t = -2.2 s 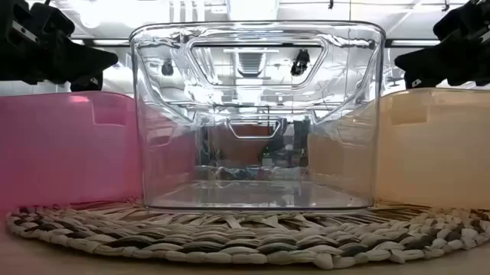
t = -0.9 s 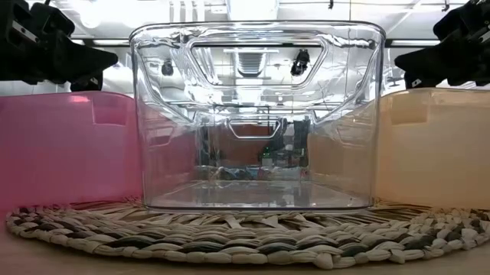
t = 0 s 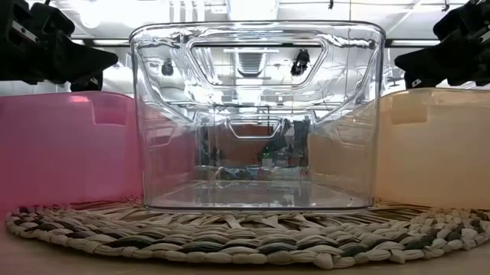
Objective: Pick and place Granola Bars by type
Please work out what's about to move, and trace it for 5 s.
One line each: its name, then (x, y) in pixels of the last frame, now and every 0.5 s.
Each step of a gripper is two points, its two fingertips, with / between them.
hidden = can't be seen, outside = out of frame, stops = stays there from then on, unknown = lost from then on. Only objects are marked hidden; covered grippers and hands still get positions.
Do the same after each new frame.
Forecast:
robot's left gripper: (115, 63)/(115, 63) (115, 63)/(115, 63) (115, 63)/(115, 63) (115, 61)/(115, 61) outside outside outside outside outside outside outside
robot's right gripper: (396, 63)/(396, 63) (396, 63)/(396, 63) (396, 62)/(396, 62) (395, 53)/(395, 53) outside outside outside outside outside outside (297, 20)/(297, 20)

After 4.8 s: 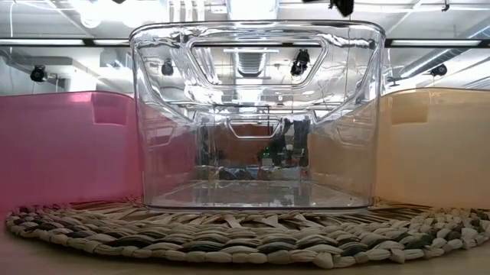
robot's left gripper: outside (178, 3)/(178, 3) (187, 27)/(187, 27) (189, 32)/(189, 32) stops
robot's right gripper: (301, 3)/(301, 3) (293, 33)/(293, 33) (292, 65)/(292, 65) (291, 95)/(291, 96) (289, 120)/(288, 124) (293, 145)/(290, 148) (298, 169)/(294, 170) (298, 175)/(294, 175) (299, 180)/(295, 180) stops

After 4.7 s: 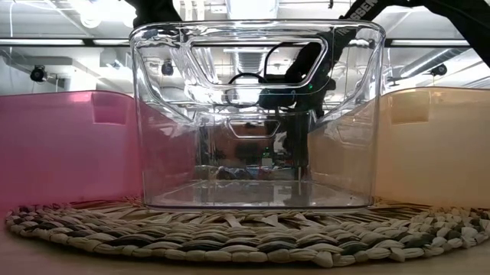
dark and red wrapped granola bar: (282, 173) (281, 172) (280, 170) (271, 144) (256, 102) (238, 53) (225, 22) (208, 5) hidden hidden hidden
robot's left gripper: (187, 34)/(187, 34) (187, 34)/(187, 34) (187, 34)/(187, 34) (180, 23)/(180, 23) (163, 11)/(163, 11) (148, 9)/(148, 9) (146, 7)/(146, 7) (143, 4)/(143, 4) outside stops
robot's right gripper: (298, 183)/(297, 183) (298, 183)/(298, 183) (295, 179)/(294, 179) (288, 162)/(288, 162) (260, 104)/(260, 105) (238, 58)/(238, 60) (223, 23)/(223, 26) outside outside outside outside

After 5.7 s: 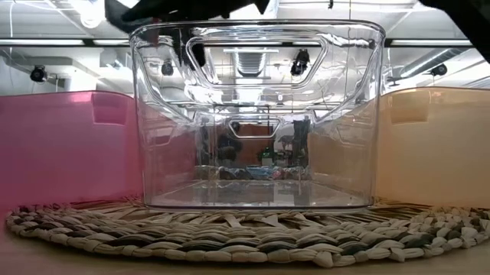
dark and red wrapped granola bar: (135, 22) (138, 46) (141, 71) (143, 85) (142, 87) hidden hidden hidden hidden hidden hidden
robot's right gripper: (126, 23)/(128, 28) (125, 70)/(128, 74) (135, 76)/(137, 80) (142, 88)/(144, 91) (142, 89)/(144, 93) (140, 83)/(145, 97) (141, 86)/(144, 94) (160, 37)/(160, 37) (213, 14)/(213, 14) (252, 28)/(252, 28) (284, 36)/(284, 36)

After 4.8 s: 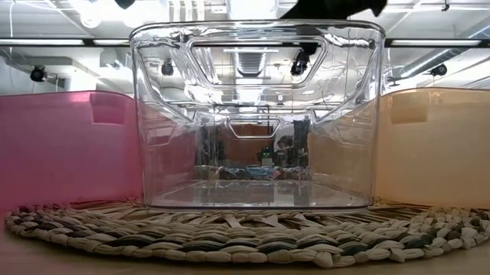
robot's left gripper: outside (177, 18)/(177, 18) (175, 38)/(175, 38) stops
robot's right gripper: (273, 29)/(273, 29) (287, 40)/(287, 40) (286, 44)/(286, 44) (303, 71)/(304, 74) (323, 88)/(325, 95) (325, 95)/(325, 101) (317, 105)/(314, 109) (320, 105)/(316, 109) (327, 118)/(321, 121) (332, 151)/(325, 153) (329, 160)/(322, 160)

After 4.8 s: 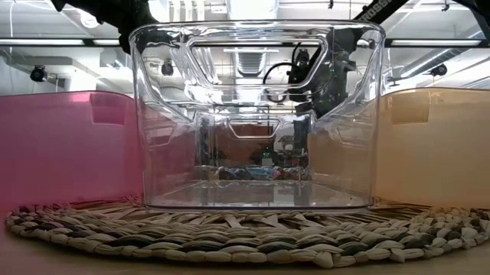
dark wrapped granola bar: hidden hidden hidden hidden hidden hidden hidden (338, 78) (347, 77) (357, 75) (364, 73)
robot's right gripper: (332, 157)/(325, 158) (328, 168)/(322, 168) (333, 181)/(326, 181) (333, 180)/(329, 180) (337, 179)/(335, 179) (329, 139)/(328, 140) (332, 91)/(331, 92) (356, 91)/(354, 93) (386, 109)/(384, 111) (401, 123)/(399, 125) (401, 124)/(399, 126)

